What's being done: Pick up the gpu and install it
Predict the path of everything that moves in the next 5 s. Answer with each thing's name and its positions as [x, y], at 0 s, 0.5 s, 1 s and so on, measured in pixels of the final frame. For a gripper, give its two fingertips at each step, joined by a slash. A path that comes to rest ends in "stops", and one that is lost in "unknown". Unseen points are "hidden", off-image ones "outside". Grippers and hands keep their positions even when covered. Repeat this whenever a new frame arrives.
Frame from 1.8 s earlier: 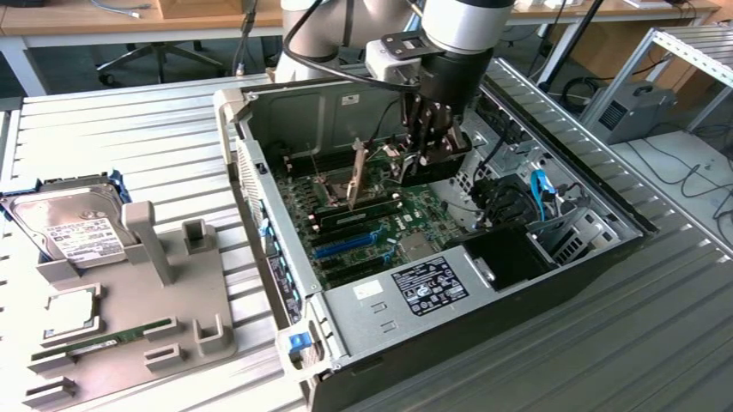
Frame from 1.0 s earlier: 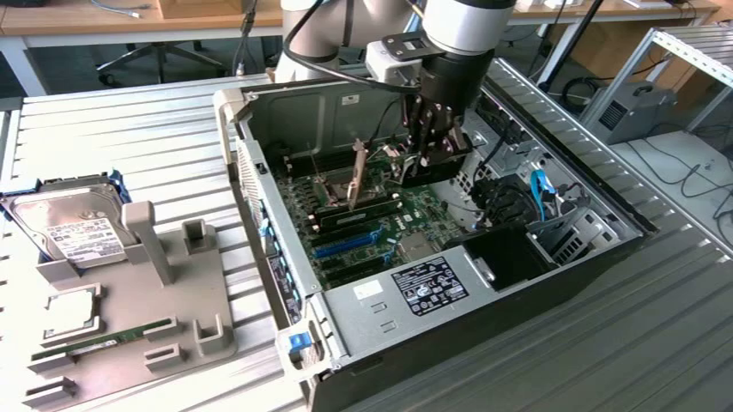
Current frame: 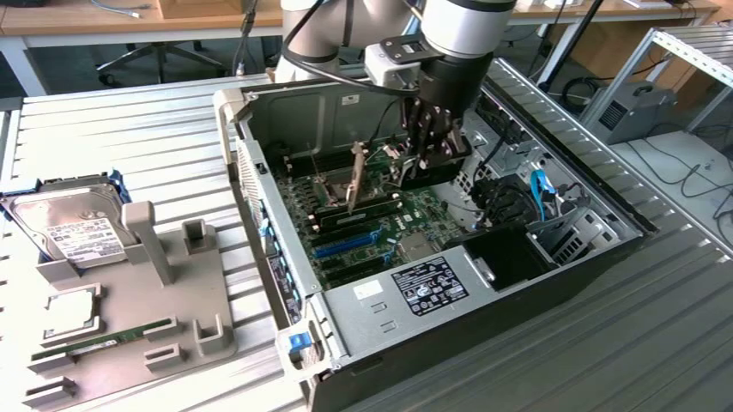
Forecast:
graphics card: [410, 168] [409, 170] [407, 171] [404, 172] [403, 173] [401, 174] [401, 174] stops
gripper: [413, 164]/[419, 173] [411, 165]/[416, 174] [409, 166]/[414, 175] [407, 167]/[413, 176] [406, 168]/[411, 177] [405, 169]/[410, 178] stops

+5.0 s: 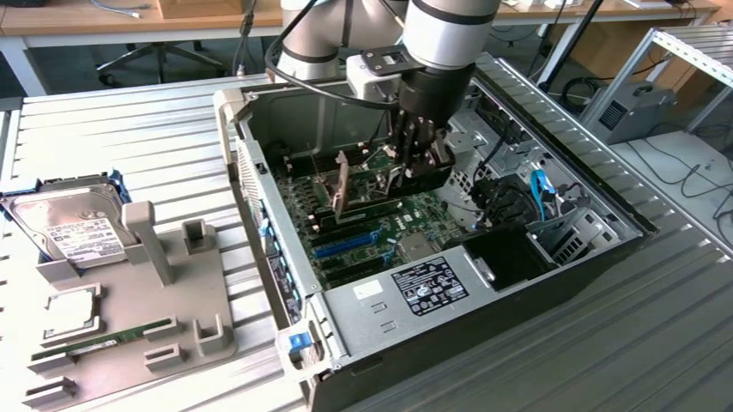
graphics card: [396, 177] [396, 178] [395, 179] [394, 180] [393, 180] [392, 181] [390, 182] [390, 184] [387, 185] stops
gripper: [400, 172]/[405, 181] [399, 173]/[405, 182] [398, 173]/[404, 182] [398, 174]/[403, 183] [398, 174]/[403, 183] [397, 174]/[402, 183] [395, 177]/[400, 186] [394, 178]/[399, 187] [392, 179]/[397, 188] stops

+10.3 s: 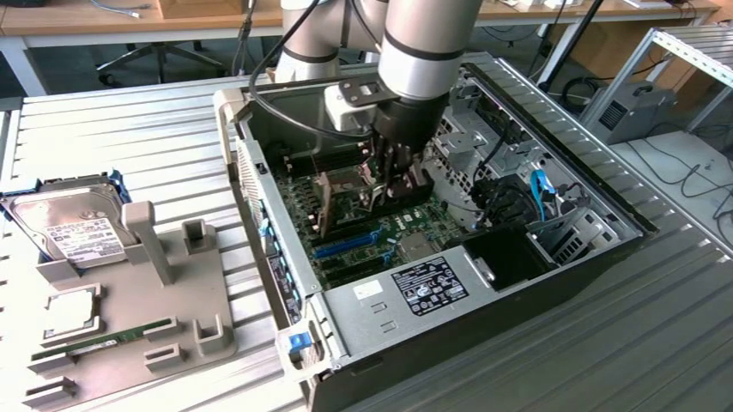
graphics card: [378, 197] [377, 198] [377, 199] [376, 200] [374, 201] [372, 203] [369, 205] [366, 208] [364, 210] stops
gripper: [383, 190]/[388, 199] [382, 191]/[387, 200] [382, 192]/[387, 201] [381, 194]/[386, 203] [379, 195]/[384, 204] [376, 196]/[381, 206] [374, 200]/[379, 209] [371, 201]/[375, 211] [369, 203]/[373, 212] stops

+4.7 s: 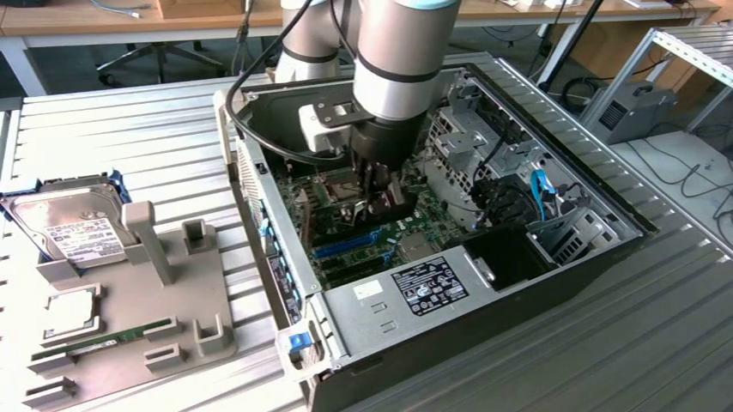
graphics card: [362, 211] [360, 213] [359, 216] [357, 219] [355, 222] [352, 222] [349, 223] [346, 224] stops
gripper: [366, 205]/[371, 214] [364, 206]/[369, 215] [363, 208]/[368, 218] [361, 213]/[365, 222] [360, 216]/[364, 226] [360, 219]/[364, 228] [357, 216]/[362, 225] [353, 217]/[357, 227] stops

